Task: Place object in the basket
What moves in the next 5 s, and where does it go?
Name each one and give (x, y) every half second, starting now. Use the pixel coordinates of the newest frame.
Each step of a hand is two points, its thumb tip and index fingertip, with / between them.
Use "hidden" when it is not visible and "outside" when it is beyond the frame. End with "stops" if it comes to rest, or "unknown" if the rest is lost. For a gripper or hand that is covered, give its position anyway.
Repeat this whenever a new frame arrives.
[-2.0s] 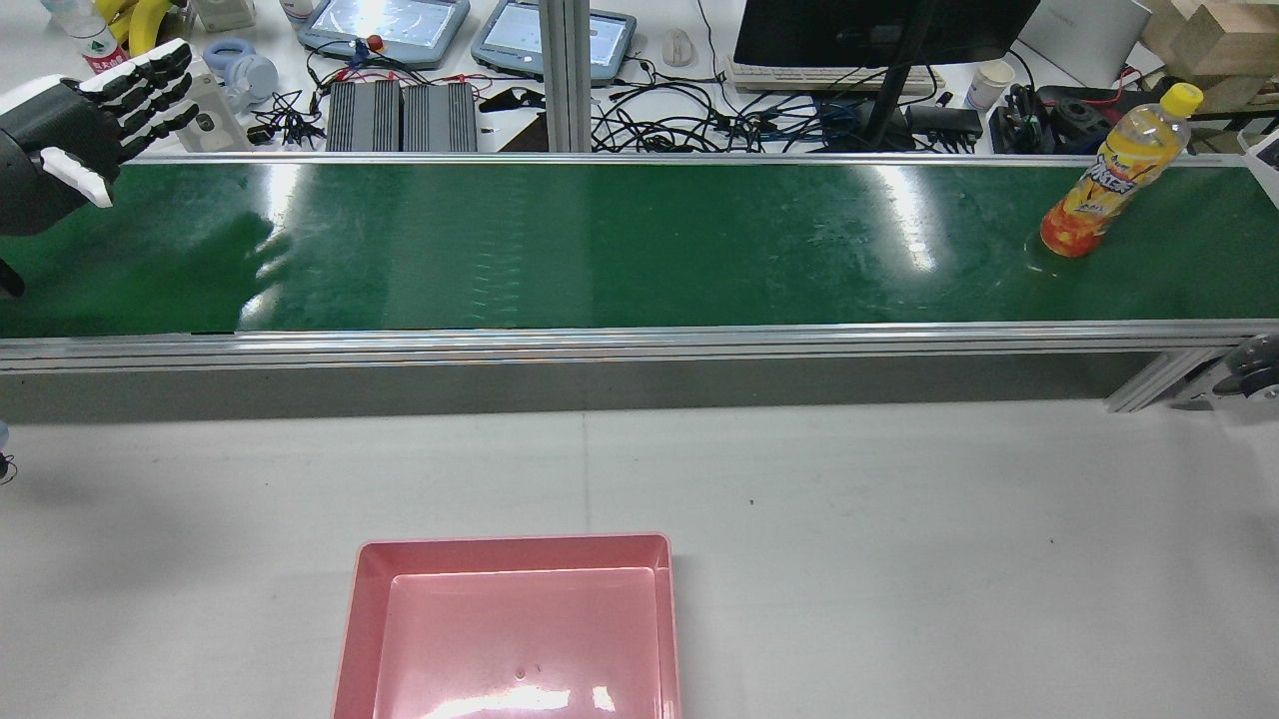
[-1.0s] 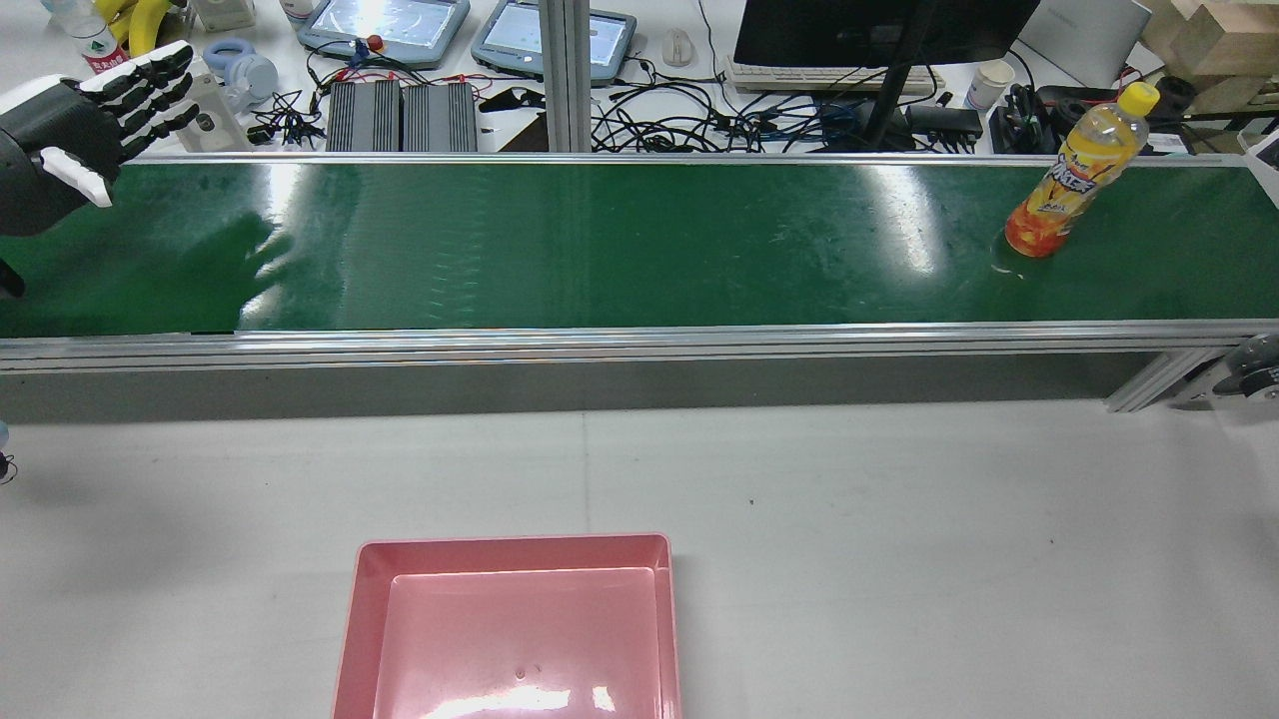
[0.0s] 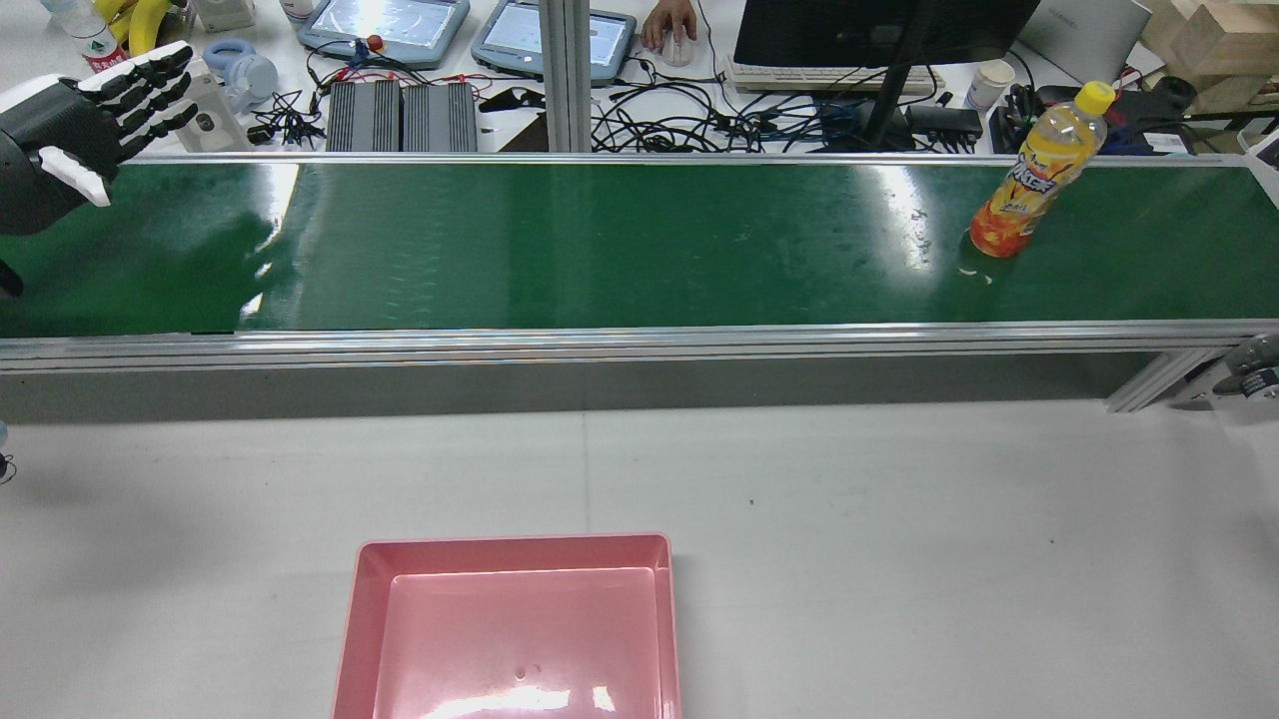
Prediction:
orange drink bottle with yellow cap: (1037, 172) (1017, 172) (998, 172) (980, 172) (958, 172) (938, 170) (919, 170) (898, 170) (878, 170) (858, 170) (836, 170)

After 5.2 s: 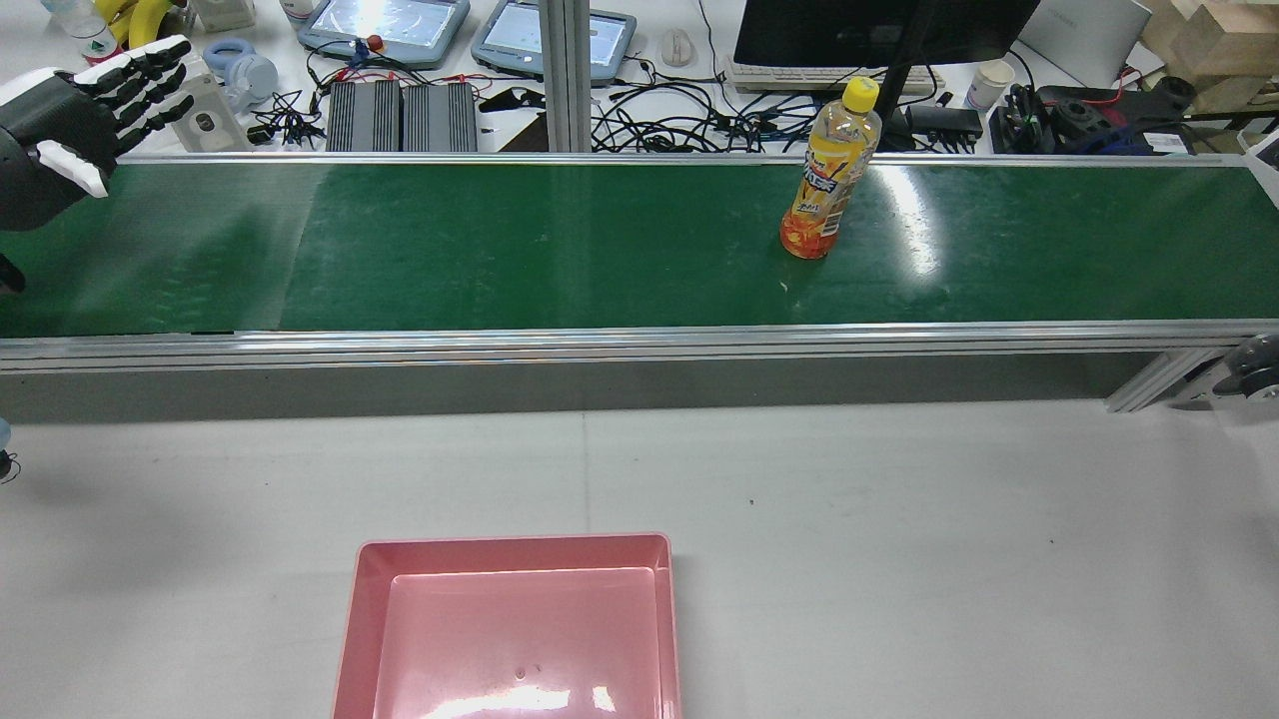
orange drink bottle with yellow cap: (829, 170) (809, 170) (790, 170) (770, 170) (749, 170) (727, 170) (707, 170) (685, 170) (664, 170) (642, 170) (621, 170)

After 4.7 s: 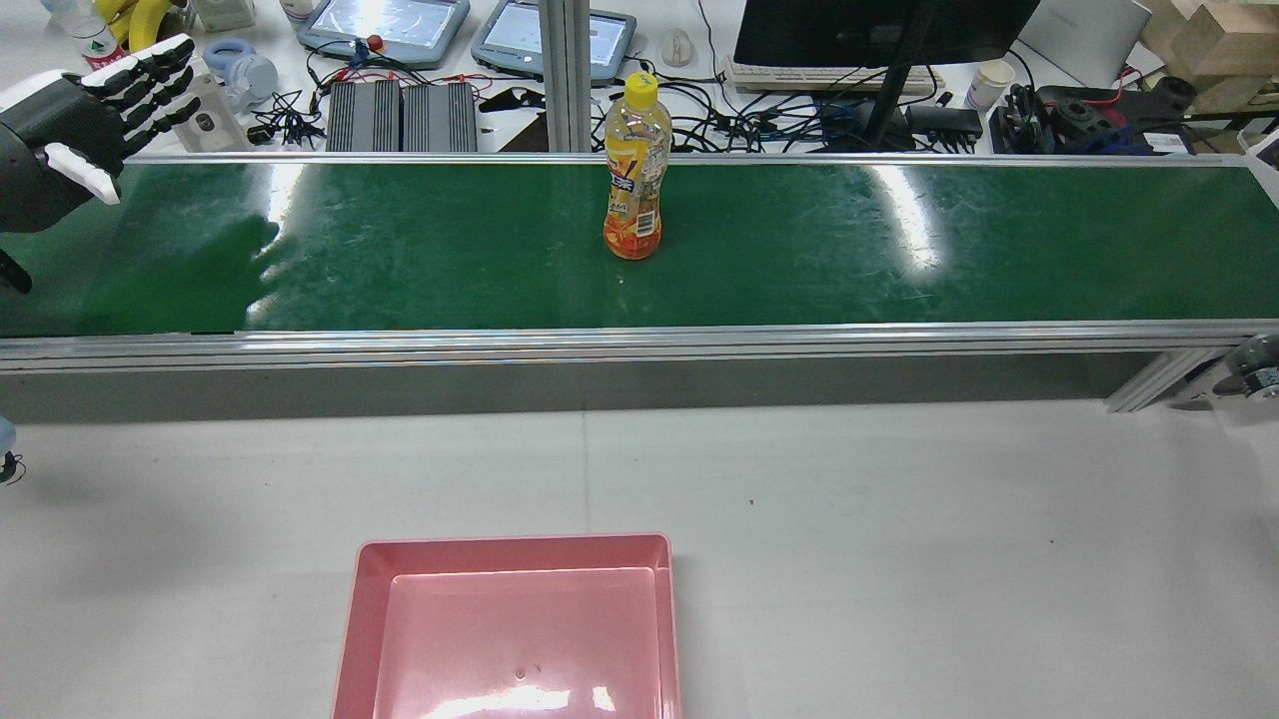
orange drink bottle with yellow cap: (636, 170) (614, 170) (592, 170) (569, 170) (546, 170) (523, 170) (500, 170) (477, 170) (453, 170) (429, 170) (405, 169)
black and white robot hand: (116, 202)/(188, 36) (116, 202)/(191, 36) (118, 202)/(193, 37) (130, 207)/(203, 43) (175, 217)/(240, 56) (238, 224)/(292, 66) (273, 219)/(320, 60) (301, 217)/(345, 54) (331, 219)/(373, 58) (360, 223)/(400, 71) (377, 230)/(423, 83)

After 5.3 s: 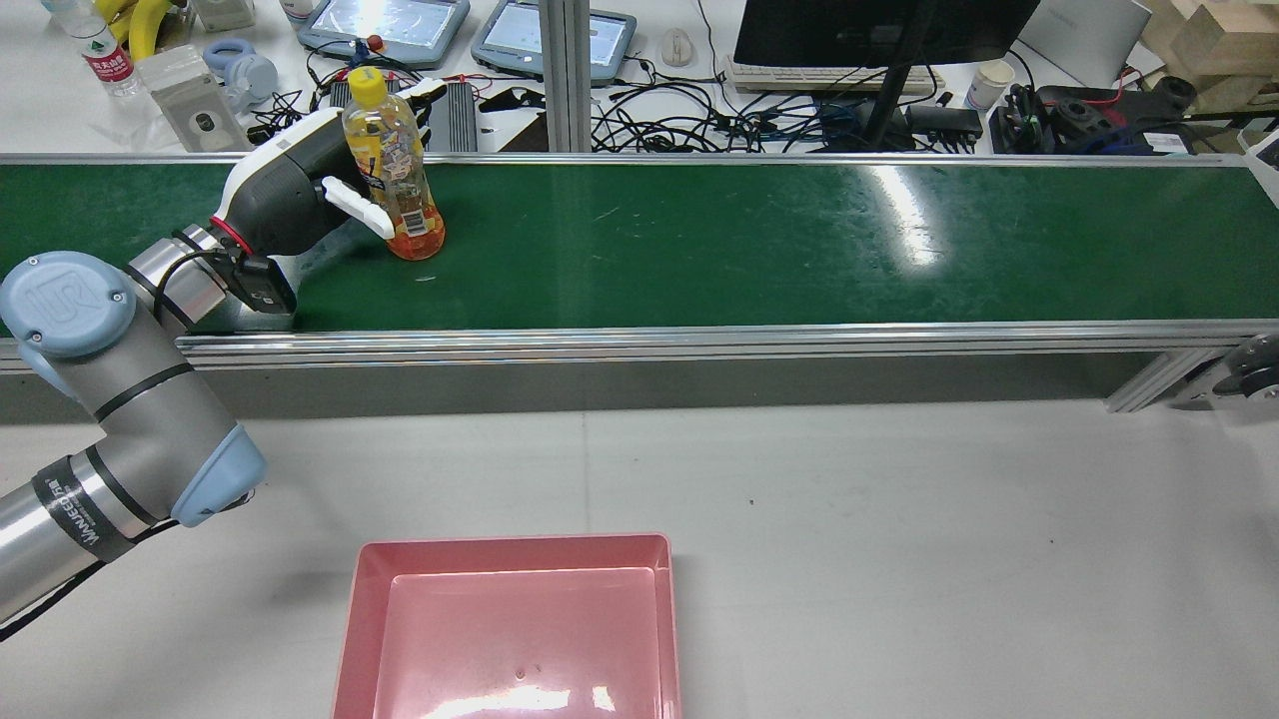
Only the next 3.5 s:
orange drink bottle with yellow cap: (392, 168) (396, 170) (402, 166) (414, 156) (436, 216) (451, 333) (476, 450) (476, 525)
black and white robot hand: (390, 236)/(444, 90) (404, 218)/(438, 148) (419, 199)/(438, 188) (434, 194)/(456, 186) (457, 256)/(481, 247) (468, 383)/(499, 367) (482, 518)/(539, 467) (452, 653)/(588, 501)

